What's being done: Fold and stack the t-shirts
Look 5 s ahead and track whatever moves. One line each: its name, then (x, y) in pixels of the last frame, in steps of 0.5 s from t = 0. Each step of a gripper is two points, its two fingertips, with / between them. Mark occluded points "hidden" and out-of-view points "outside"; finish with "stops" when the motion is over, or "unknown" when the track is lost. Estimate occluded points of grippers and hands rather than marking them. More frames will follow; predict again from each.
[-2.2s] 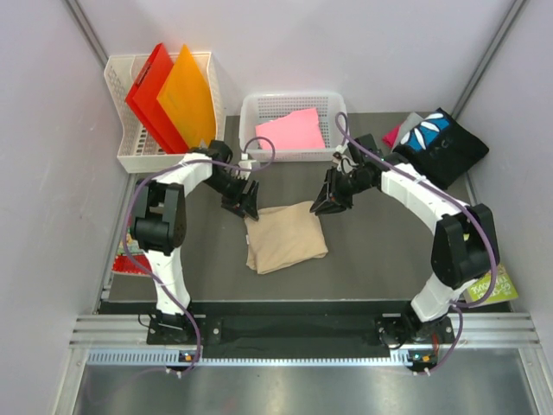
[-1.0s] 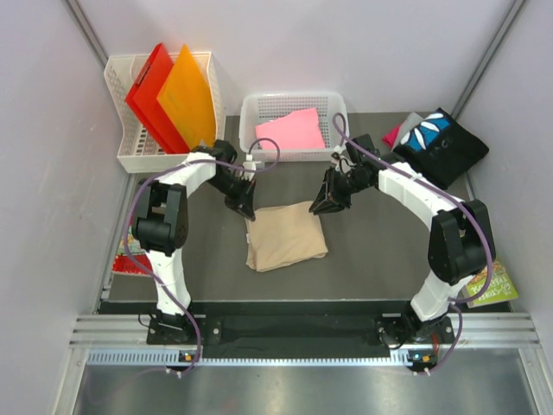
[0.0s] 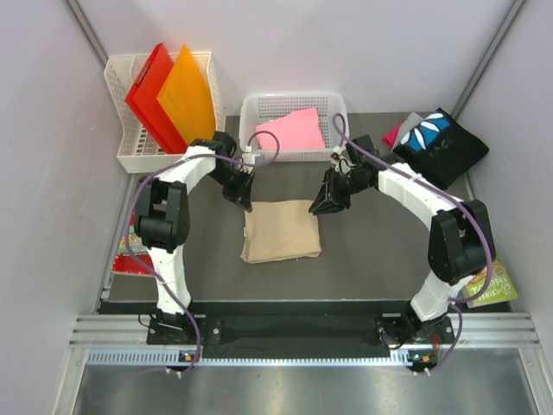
tan t-shirt: (281, 231) (280, 232) (280, 232) (281, 232) (281, 232) (281, 233) (281, 233) (281, 233) (281, 237) (282, 259) (282, 271)
robot's left gripper: (250, 210)/(250, 210) (242, 207)/(254, 211) (234, 190)/(252, 201) (258, 248)/(270, 259) (258, 252)/(271, 263) (258, 253)/(270, 264) (254, 254)/(266, 267) (252, 255)/(264, 269) (250, 255)/(261, 271) (248, 256)/(259, 272) (251, 232)/(263, 248)
robot's right gripper: (310, 211)/(313, 213) (304, 230)/(308, 232) (299, 236)/(303, 238) (303, 187)/(307, 189) (304, 189)/(308, 191) (305, 205)/(310, 206) (308, 200)/(315, 200) (304, 207)/(309, 206) (300, 220)/(305, 218) (305, 252)/(310, 249) (316, 298)/(323, 296)

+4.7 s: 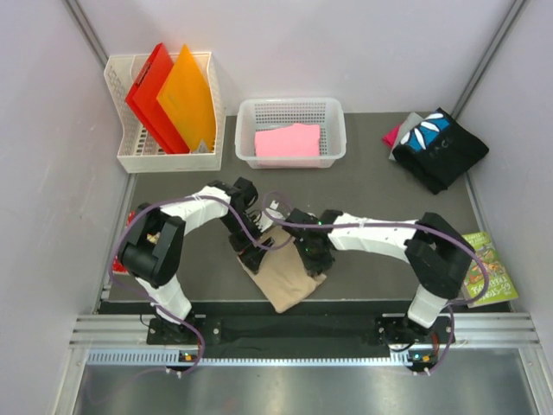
robot's left gripper: (247, 255)/(257, 272) (259, 207)/(272, 224) (230, 200)/(246, 222) (224, 210)/(241, 229) (263, 229)/(271, 254) (272, 280)/(274, 305) (280, 285)/(287, 305) (260, 265)/(270, 281) (252, 221)/(262, 243) (231, 209)/(244, 236) (217, 203)/(233, 230)
robot's right gripper: (311, 275)/(317, 272) (317, 276)/(326, 274) (291, 248)/(299, 247) (264, 255)/(270, 254) (287, 246)/(292, 247) (289, 241)/(294, 242) (290, 241)/(295, 242) (296, 240)/(300, 241) (309, 239)/(318, 241) (328, 216)/(339, 219) (309, 235)/(319, 242)

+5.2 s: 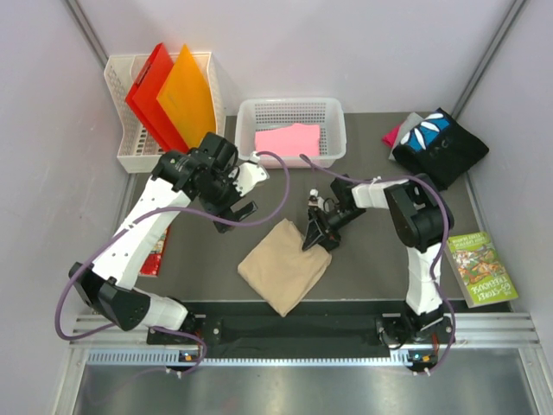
tan t-shirt: (284, 267) (277, 271) (282, 248) (342, 170) (397, 135) (412, 122) (434, 85) (438, 146) (439, 152) stops
robot's left gripper: (217, 200)/(233, 228) (216, 200)/(232, 228) (195, 209)/(214, 236) (184, 214)/(206, 239) (179, 227)/(200, 251) (177, 234)/(199, 258) (181, 233)/(202, 256) (186, 233)/(207, 255) (189, 233)/(209, 254) (189, 225)/(210, 246) (186, 228)/(208, 248)
robot's right gripper: (303, 251)/(312, 256) (301, 264)/(302, 264) (301, 231)/(302, 231) (342, 149)/(342, 149) (410, 109)/(410, 109) (419, 105)/(419, 105) (452, 74)/(452, 74) (452, 155)/(452, 156) (441, 162)/(462, 182) (437, 130)/(455, 153) (419, 119)/(428, 138)

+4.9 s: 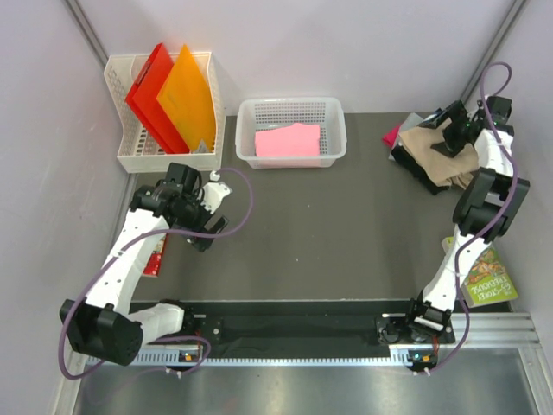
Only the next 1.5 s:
robot's left gripper: (187, 225)/(209, 246) (184, 229)/(207, 249) (180, 225)/(203, 245) (186, 188)/(214, 204)
robot's right gripper: (419, 127)/(430, 146) (417, 97)/(427, 115) (409, 117)/(420, 136) (367, 86)/(390, 93)

